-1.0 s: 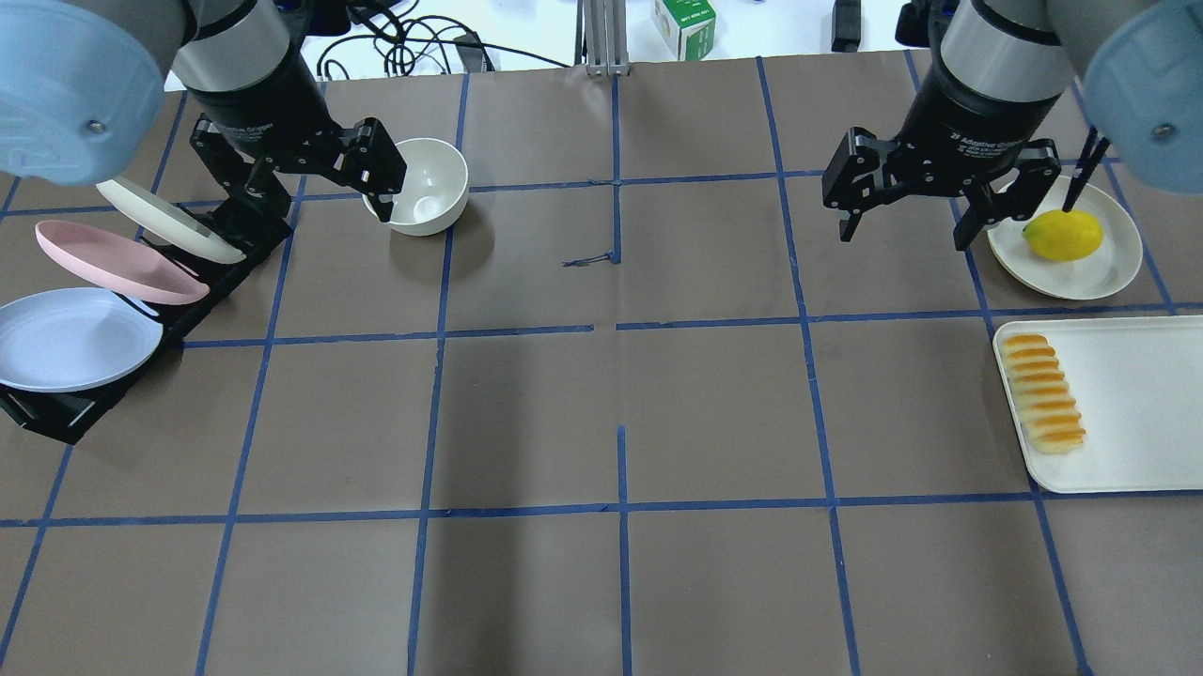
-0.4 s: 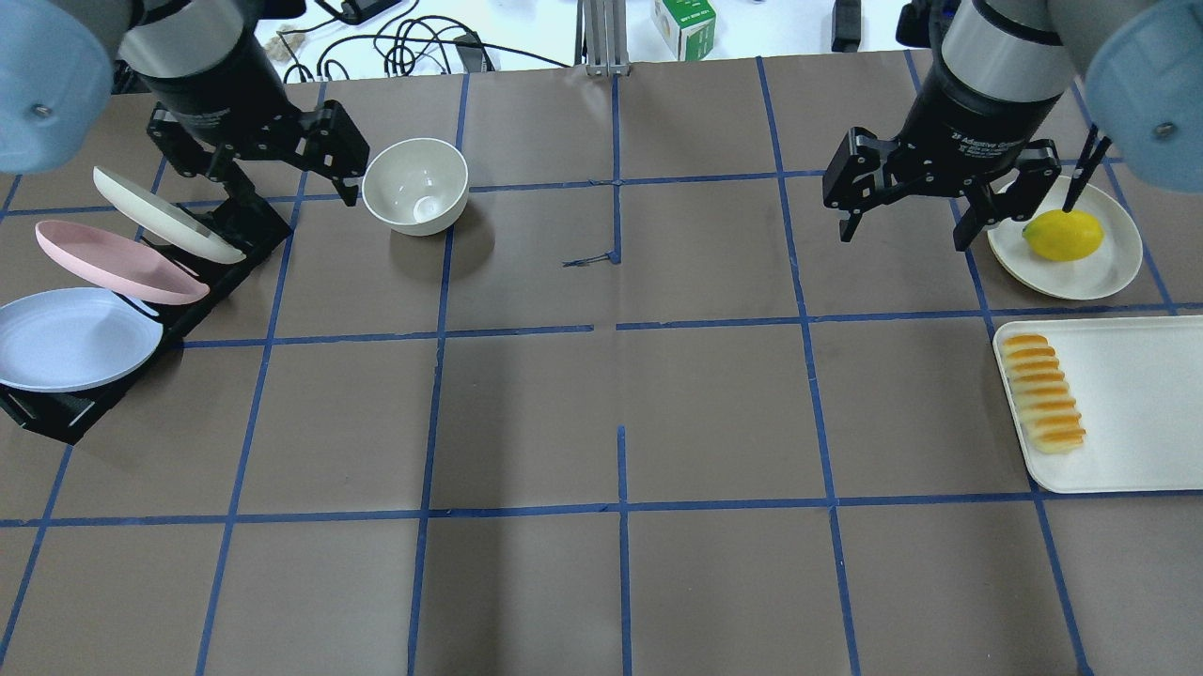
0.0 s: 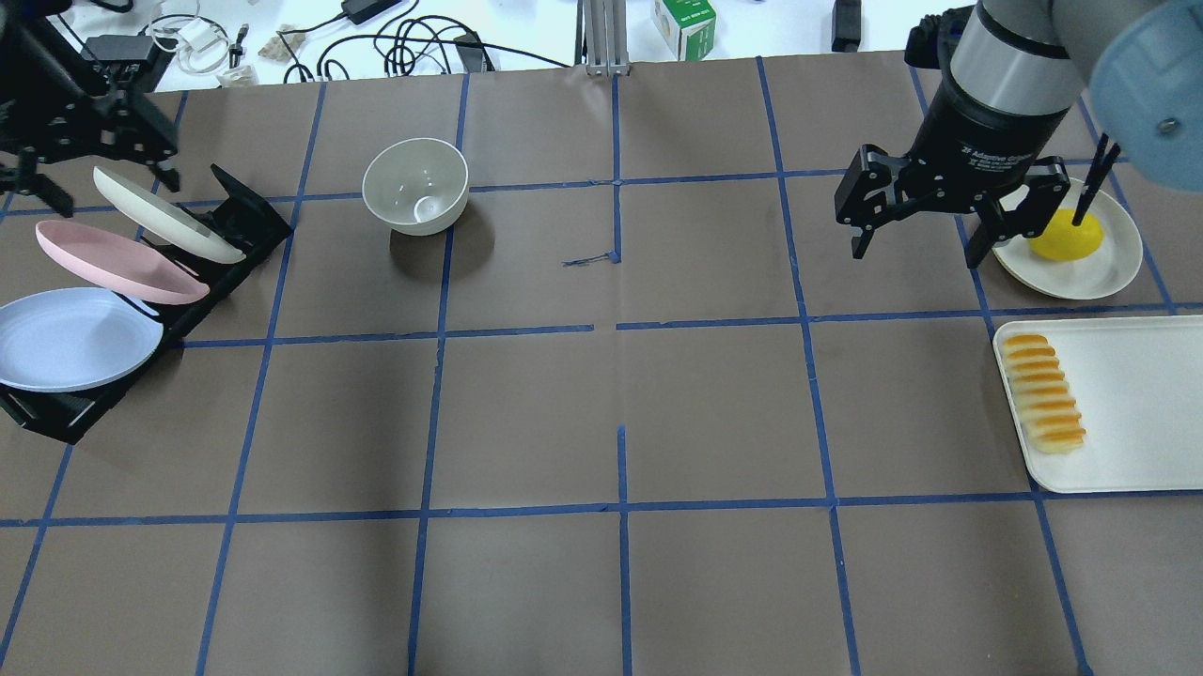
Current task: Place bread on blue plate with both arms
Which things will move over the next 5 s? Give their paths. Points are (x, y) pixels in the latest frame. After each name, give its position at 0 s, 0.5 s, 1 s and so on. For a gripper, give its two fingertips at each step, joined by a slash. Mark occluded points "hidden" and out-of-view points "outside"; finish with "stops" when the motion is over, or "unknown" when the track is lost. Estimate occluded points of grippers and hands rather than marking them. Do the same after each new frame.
blue plate: (75, 340) (75, 340) (75, 340) (74, 340) (71, 340) (69, 340) (56, 343) (68, 377) (179, 386) (417, 287) (532, 272)
ridged golden bread: (1043, 391) (1043, 391) (1043, 391) (1043, 391) (1043, 391) (1044, 391) (1051, 388) (1067, 344) (1040, 278) (933, 240) (814, 242)
robot's left gripper: (69, 212)/(166, 188) outside outside outside outside/(10, 348) outside outside outside (69, 428)/(69, 428) (344, 326)/(344, 326) (501, 278)/(501, 278)
robot's right gripper: (863, 252)/(967, 262) (968, 276)/(1061, 284) (1025, 328)/(1111, 326) (1025, 359)/(1100, 357) (1016, 368)/(1088, 366) (1008, 378)/(1074, 377) (1031, 378)/(1053, 378) (1062, 340)/(1076, 339) (1046, 254)/(1055, 254) (923, 219)/(933, 219) (811, 217)/(820, 218)

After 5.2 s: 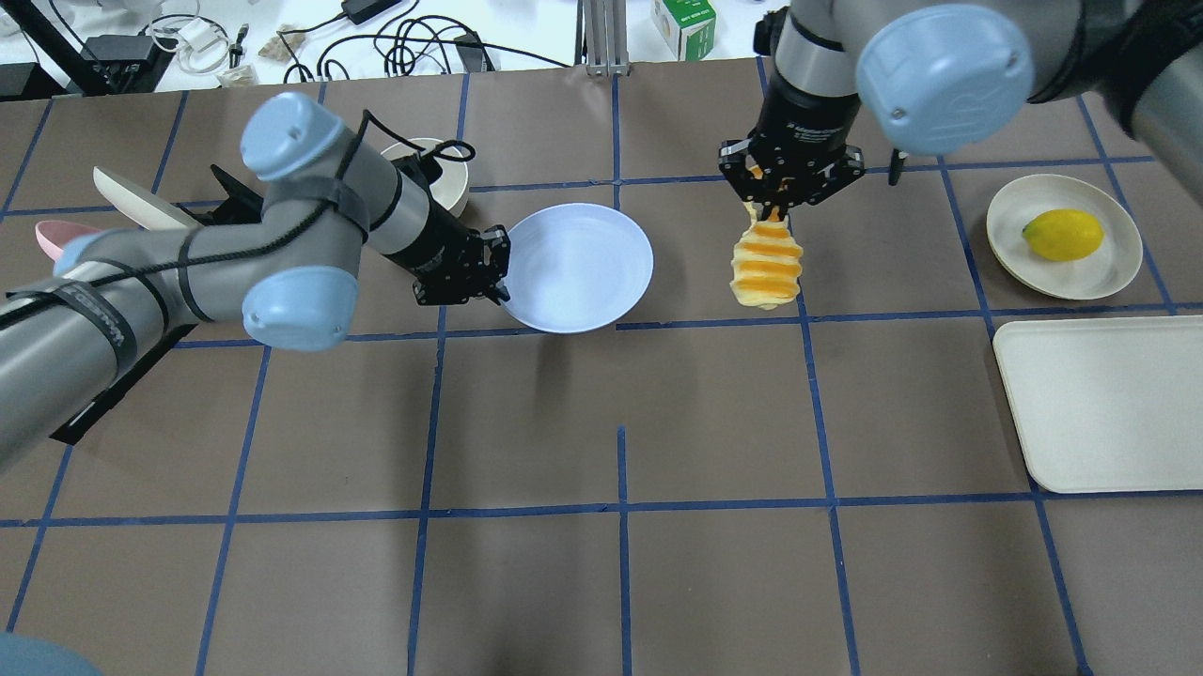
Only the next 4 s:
blue plate: (577, 267) (591, 303) stops
ridged golden bread: (765, 244) (669, 270) (636, 284) (609, 297) (611, 300) (624, 300) stops
robot's left gripper: (506, 296)/(506, 296) (528, 330)/(528, 330) (529, 323)/(536, 320) (478, 263)/(532, 229) (442, 216)/(509, 174) (359, 238)/(448, 210) (293, 257)/(388, 258) (293, 272)/(388, 270) (281, 268)/(378, 261)
robot's right gripper: (763, 223)/(772, 224) (666, 245)/(674, 245) (620, 269)/(628, 269) (603, 273)/(613, 274) (580, 268)/(630, 272) (596, 249)/(668, 254) (739, 198)/(823, 200) (838, 185)/(937, 191) (846, 189)/(949, 197)

